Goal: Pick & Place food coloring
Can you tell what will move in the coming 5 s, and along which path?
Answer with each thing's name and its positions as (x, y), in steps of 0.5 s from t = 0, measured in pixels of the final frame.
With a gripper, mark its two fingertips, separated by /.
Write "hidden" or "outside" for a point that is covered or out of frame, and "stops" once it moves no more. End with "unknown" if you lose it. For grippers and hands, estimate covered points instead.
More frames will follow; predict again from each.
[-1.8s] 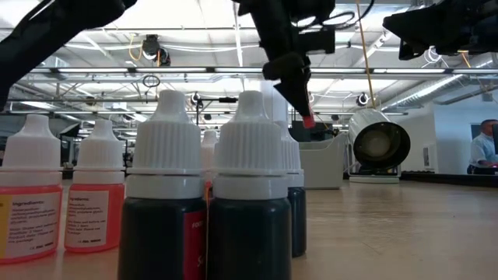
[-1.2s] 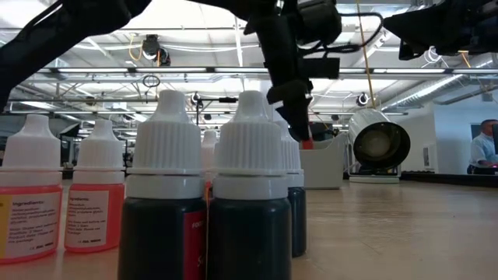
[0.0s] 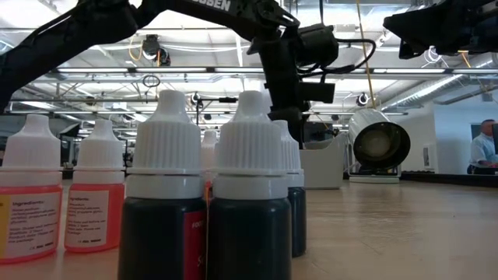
robot's left gripper: (304, 152)/(302, 155) (306, 154)/(305, 156) (309, 153)/(308, 155) (307, 162)/(306, 164) (307, 162)/(305, 165) (310, 89)/(310, 91) outside outside (106, 39)/(106, 39) (109, 31)/(108, 31) (112, 53)/(109, 51)
robot's right gripper: (386, 19)/(386, 19) (386, 19)/(386, 19) (386, 19)/(386, 19) (386, 19)/(386, 19) (386, 20)/(386, 20) (386, 22)/(386, 22) (386, 22)/(386, 22) (386, 29)/(386, 29) (386, 31)/(386, 31) (373, 32)/(373, 32) (304, 12)/(304, 12)

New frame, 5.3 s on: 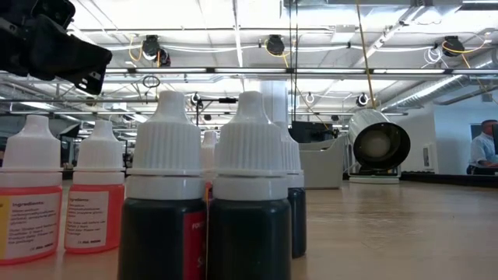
orange food coloring bottle: (210, 180) (210, 180) (210, 180) (210, 180) (210, 180) (212, 180) (221, 180) hidden hidden hidden hidden
dark green food coloring bottle: hidden hidden hidden hidden hidden hidden hidden hidden (206, 81) (264, 88) (309, 111)
robot's left gripper: (111, 54)/(110, 53) (113, 56)/(108, 53) (112, 62)/(108, 59) (112, 63)/(107, 60) (111, 67)/(107, 65) (111, 68)/(106, 65) (111, 68)/(106, 65) (111, 69)/(106, 66) (110, 71)/(106, 69) stops
robot's right gripper: outside (134, 31)/(134, 31) (122, 81)/(121, 89) (163, 115)/(162, 121) (134, 126)/(140, 138) (161, 170)/(165, 173) (165, 186)/(167, 189) (160, 184)/(161, 185) (184, 111)/(183, 114) (274, 51)/(274, 52) (314, 125)/(315, 125)

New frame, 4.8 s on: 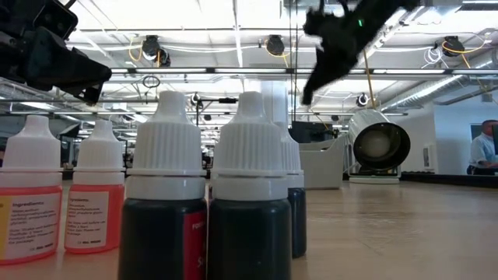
dark green food coloring bottle: (308, 93) (309, 137) hidden hidden hidden hidden hidden hidden hidden hidden hidden
gray plastic caddy: (305, 163) (305, 163) (305, 163) (310, 163) (316, 163) stops
robot's left gripper: (112, 72)/(107, 69) (115, 74)/(111, 71) (115, 75)/(111, 73) (115, 75)/(111, 73) (115, 76)/(111, 73) (115, 75)/(111, 73) (115, 77)/(111, 75) (114, 80)/(110, 77) (112, 99)/(108, 97) (130, 31)/(130, 31) outside
robot's right gripper: (306, 93)/(307, 94) (311, 145)/(312, 145) (308, 150)/(309, 150) (310, 164)/(311, 163) (309, 165)/(311, 164) (312, 159)/(314, 158) (303, 72)/(304, 75) (371, 31)/(370, 31) (388, 47)/(388, 47) stops

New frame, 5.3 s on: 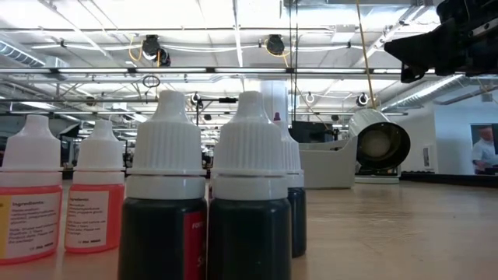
pink bottle with yellow label: (30, 191) (30, 191) (25, 191) (18, 192) (12, 192) hidden hidden hidden hidden (315, 135) (317, 143)
robot's left gripper: outside (94, 88)/(21, 25) (68, 155)/outside (72, 184)/outside (52, 189)/outside outside outside (298, 4)/outside (325, 98)/(327, 97) (319, 139)/(320, 139) (320, 142)/(321, 142)

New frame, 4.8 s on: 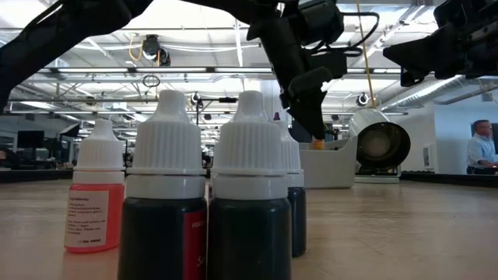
robot's left gripper: (322, 138)/(324, 138) (319, 143)/(320, 143) (315, 167)/(316, 169) (316, 157)/(318, 160) (245, 23)/(244, 14) outside (117, 37)/(117, 37) outside (102, 7)/(102, 7) (112, 31)/(111, 29) (112, 43)/(112, 42)
robot's right gripper: (387, 51)/(387, 51) (387, 51)/(387, 51) (387, 51)/(387, 51) (387, 51)/(387, 51) (387, 54)/(387, 54) (388, 57)/(388, 57) (388, 63)/(388, 63) (394, 50)/(394, 50) (388, 50)/(388, 50) (356, 27)/(356, 27) outside

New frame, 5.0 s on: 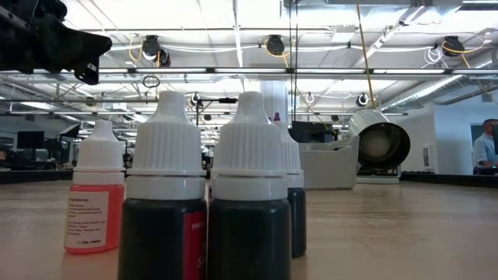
pink food coloring bottle: (97, 189) (97, 189) (97, 189) (97, 189) (97, 189) (97, 189) (99, 186) (163, 168) (268, 139) (331, 122) hidden
robot's right gripper: outside (155, 4)/(155, 4) outside/(64, 18) (87, 140)/(111, 154) (56, 119)/(87, 138) (50, 168)/(84, 175) (61, 175)/(79, 180) (148, 45)/(150, 52) (299, 53)/(299, 53) (315, 131)/(317, 131) (315, 156)/(316, 156)

